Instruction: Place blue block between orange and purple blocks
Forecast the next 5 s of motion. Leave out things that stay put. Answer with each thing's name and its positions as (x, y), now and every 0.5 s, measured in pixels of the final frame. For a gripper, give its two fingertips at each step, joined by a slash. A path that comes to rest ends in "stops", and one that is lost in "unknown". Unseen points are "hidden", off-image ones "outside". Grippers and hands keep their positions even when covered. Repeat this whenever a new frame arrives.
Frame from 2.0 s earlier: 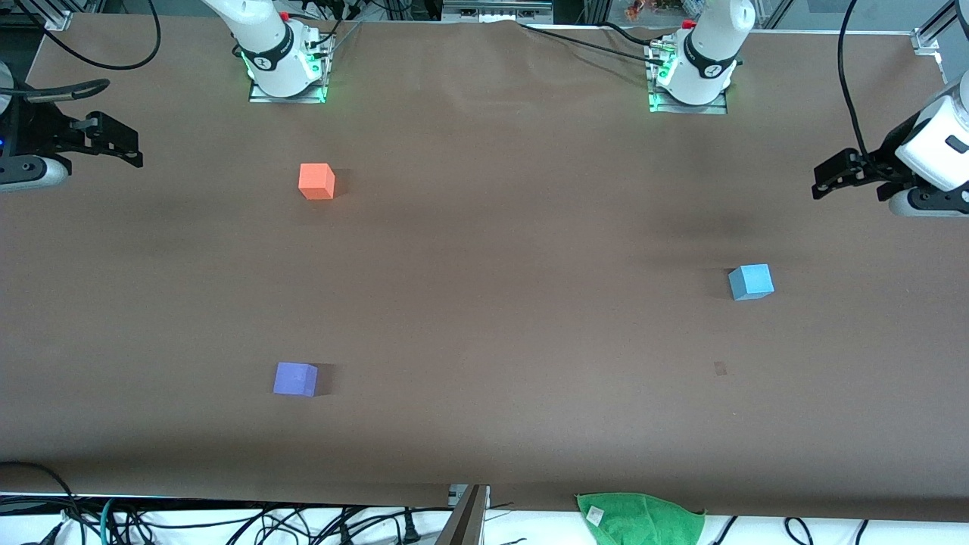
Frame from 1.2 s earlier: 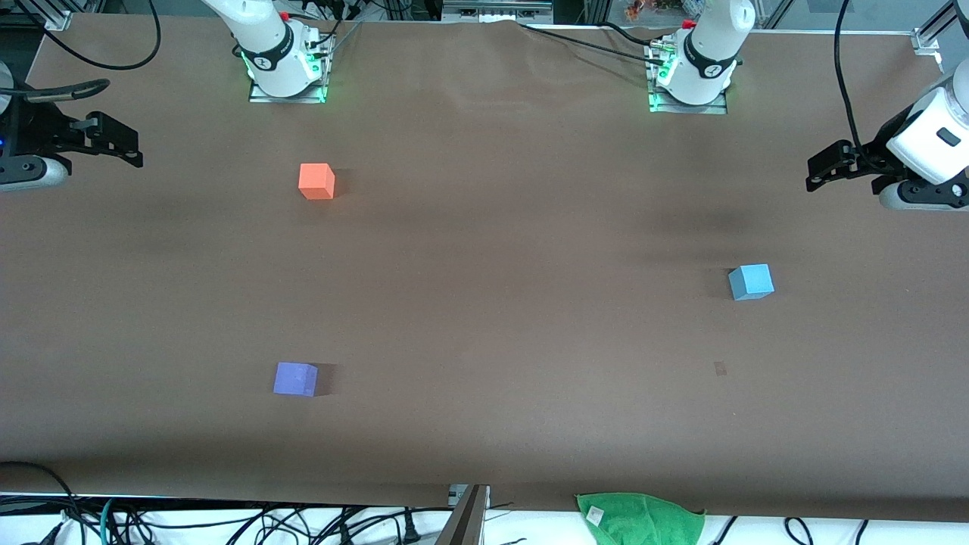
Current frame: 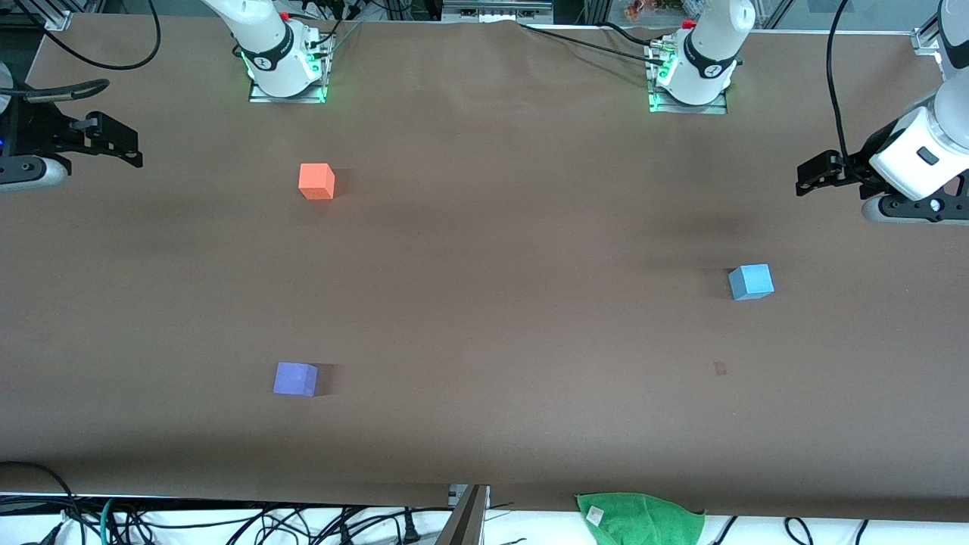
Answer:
robot's left gripper: (800, 190)/(858, 192) (790, 199)/(846, 201) (765, 261)/(813, 262) (745, 275)/(787, 276) (731, 286)/(771, 286) (737, 293)/(762, 295) (725, 295)/(750, 300) (597, 281)/(623, 287) (482, 261)/(505, 265) (467, 259)/(505, 263) (508, 254)/(554, 256)
robot's right gripper: (72, 168)/(137, 161) (72, 168)/(137, 161) (73, 168)/(137, 161) (73, 168)/(137, 161) (73, 168)/(137, 161) (73, 168)/(137, 161) (72, 168)/(137, 161) (72, 168)/(137, 161) (72, 168)/(137, 161) (74, 170)/(138, 164) (92, 188)/(153, 181)

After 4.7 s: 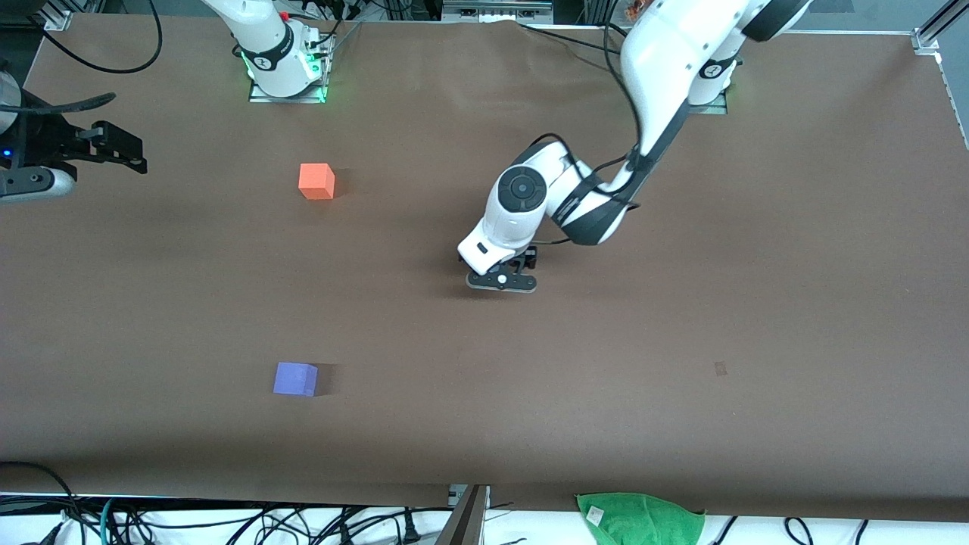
light blue block: hidden (489, 254) (489, 254) (489, 254) (489, 254) (489, 254) (489, 254) (489, 254) (489, 254) (462, 258) (423, 264)
robot's left gripper: (472, 262)/(512, 266) (581, 245)/(634, 246) (732, 231)/(795, 232) (805, 193)/(868, 191) (796, 199)/(856, 199) (795, 201)/(855, 201) (806, 193)/(865, 192) stops
robot's right gripper: (78, 174)/(141, 167) (108, 204)/(166, 196) (194, 225)/(248, 219) (331, 239)/(382, 241) (422, 240)/(466, 245) (462, 244)/(504, 246) (466, 252)/(506, 253) (467, 255)/(506, 255) (474, 258)/(501, 258) (474, 263)/(497, 263) (409, 271)/(435, 271)

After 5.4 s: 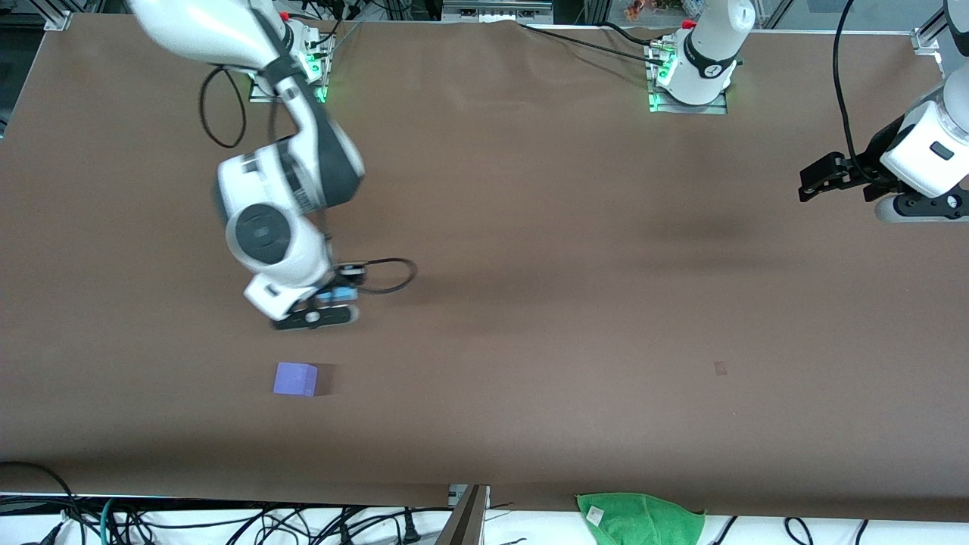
light blue block: (335, 286) (290, 289) (293, 283) (300, 277) stops
robot's right gripper: (324, 286)/(350, 284) (265, 293)/(290, 290) (282, 285)/(305, 282) (287, 279)/(309, 277) (286, 277)/(310, 276) (268, 279)/(310, 277) (213, 265)/(262, 260) (146, 236)/(204, 232) (121, 202)/(182, 199) (104, 169)/(166, 165) (77, 144)/(142, 141)

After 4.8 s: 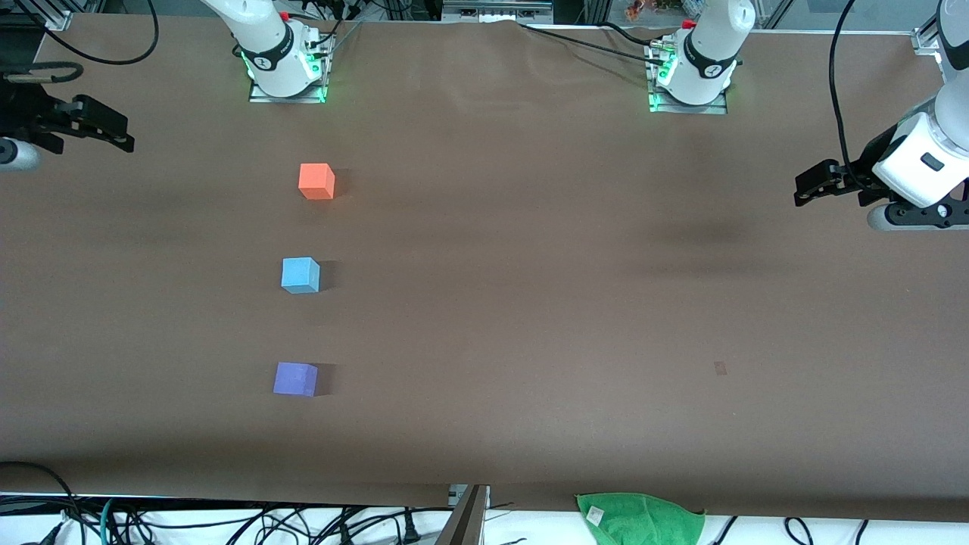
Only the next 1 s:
robot's right gripper: (66, 147)/(130, 146) (91, 145)/(156, 141) (88, 148)/(153, 145)

